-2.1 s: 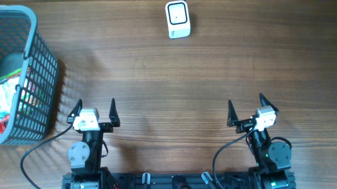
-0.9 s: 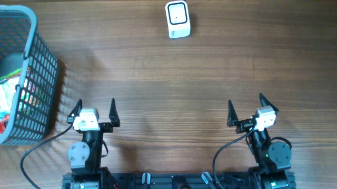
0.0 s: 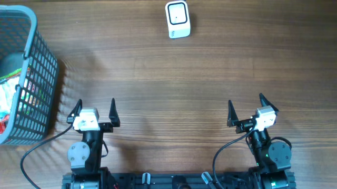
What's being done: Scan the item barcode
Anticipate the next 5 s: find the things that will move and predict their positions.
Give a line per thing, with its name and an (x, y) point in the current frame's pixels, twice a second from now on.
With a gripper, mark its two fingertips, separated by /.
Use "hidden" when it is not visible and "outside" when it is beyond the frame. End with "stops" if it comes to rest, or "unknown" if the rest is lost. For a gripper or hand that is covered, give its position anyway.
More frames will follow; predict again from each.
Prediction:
green and white noodle cup: (28, 94) (28, 94) hidden (28, 94) (28, 94) (28, 94) hidden (139, 45) (152, 56) (173, 73) (194, 91)
robot's left gripper: (80, 101)/(110, 100) (80, 101)/(110, 100) (88, 90)/(117, 88) outside outside/(19, 73) (20, 98)/(42, 85) outside/(5, 58) (63, 10)/(83, 6) (184, 83)/(198, 86) (183, 77)/(207, 79) outside/(7, 33)

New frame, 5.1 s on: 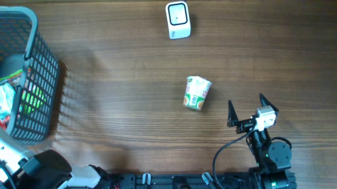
teal packet: (6, 100) (6, 100) (6, 100) (3, 96) (46, 73) (118, 38) (171, 81) stops
small pink-red pack: (4, 121) hidden hidden (4, 105) (48, 90) (121, 66) (166, 96) (166, 100) stops
robot's left gripper: outside outside/(5, 86) outside/(12, 97) (9, 113)/(22, 102) outside (108, 53)/(124, 50) (161, 86)/(181, 88) (78, 28)/(107, 18) outside outside/(6, 117) outside/(7, 121)

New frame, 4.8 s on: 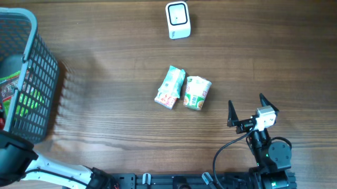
grey plastic basket: (25, 76) (24, 77) (24, 77) (24, 77) (24, 77) (24, 77) (24, 77) (24, 77) (23, 76) (21, 74) (19, 72)
green snack bag: (19, 94) (18, 95) (18, 95) (18, 95) (16, 91) (3, 67) (99, 60) (140, 74) (148, 81) (145, 81) (143, 81)
red stick packet: (2, 122) hidden (5, 94) (10, 92) (11, 86) hidden (113, 53) (132, 67) (146, 73) (153, 72) (160, 71)
robot's left gripper: outside/(0, 120) (6, 126)/(6, 125) (17, 89)/(17, 89) outside/(19, 91) (5, 104)/(22, 89) outside (89, 44)/(90, 44) (144, 78)/(144, 78) (138, 76)/(151, 75) (63, 35)/(67, 33) (38, 37)/(49, 31)

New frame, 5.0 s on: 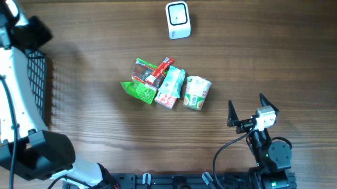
teal packet: (172, 82) (172, 82) (172, 82) (172, 87) (170, 96) stops
small pink-red pack: (166, 100) (166, 100) (166, 100) (165, 104) (163, 113) stops
green snack bag: (143, 81) (143, 81) (136, 88) (133, 86) (133, 86) (133, 88) (134, 97) stops
red stick packet: (160, 71) (160, 71) (147, 86) (147, 88) (149, 86) (150, 88) (155, 97) stops
robot's left gripper: (38, 37)/(49, 31) (160, 50)/(162, 50) (157, 82)/(160, 83) (161, 60)/(164, 60) (167, 82)/(172, 83) (130, 65)/(135, 65) (127, 64)/(144, 62) (112, 57)/(137, 52) stops
robot's right gripper: (230, 101)/(258, 94) (230, 101)/(258, 94) (230, 101)/(258, 94) (230, 101)/(258, 94) (230, 101)/(258, 94) (230, 101)/(258, 94) (230, 101)/(258, 94) (230, 101)/(258, 94) (230, 101)/(258, 94) (228, 101)/(257, 93) (238, 77)/(271, 69)

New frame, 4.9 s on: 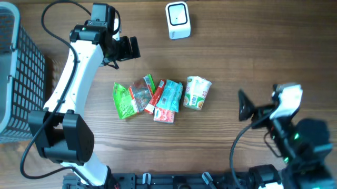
green and white noodle cup: (197, 93) (197, 93) (197, 93) (197, 93) (197, 93) (194, 91) (193, 91) (195, 82) (196, 56) hidden (179, 7)
robot's left gripper: (112, 57)/(137, 52) (112, 57)/(137, 52) (96, 50)/(118, 37) (90, 52)/(110, 37) stops
robot's right gripper: (240, 93)/(271, 87) (231, 63)/(255, 60) (211, 88)/(224, 90) (204, 87)/(218, 91) (199, 87)/(212, 91) (189, 88)/(199, 92) (190, 87)/(197, 88) (194, 93)/(203, 92) (192, 55)/(206, 49) (179, 26)/(195, 15) (171, 9)/outside

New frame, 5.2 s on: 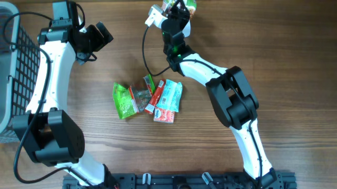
green and white noodle cup: (179, 7) (179, 7) (194, 10) (243, 52) (265, 89) (266, 86) (266, 86) (266, 86) hidden hidden (266, 86)
teal packet: (170, 96) (170, 96) (170, 96) (170, 96) (170, 96) (170, 96) (170, 96) (174, 94) (193, 87) (200, 90) (207, 92)
robot's right gripper: (173, 10)/(179, 0) (173, 12)/(182, 2) (174, 4)/outside (238, 59)/(255, 57) (257, 76)/(285, 79) (174, 80)/(194, 78) (167, 84)/(188, 85) (173, 89)/(179, 90) (200, 84)/(200, 84) (203, 89)/(204, 89) (213, 83)/(214, 83)

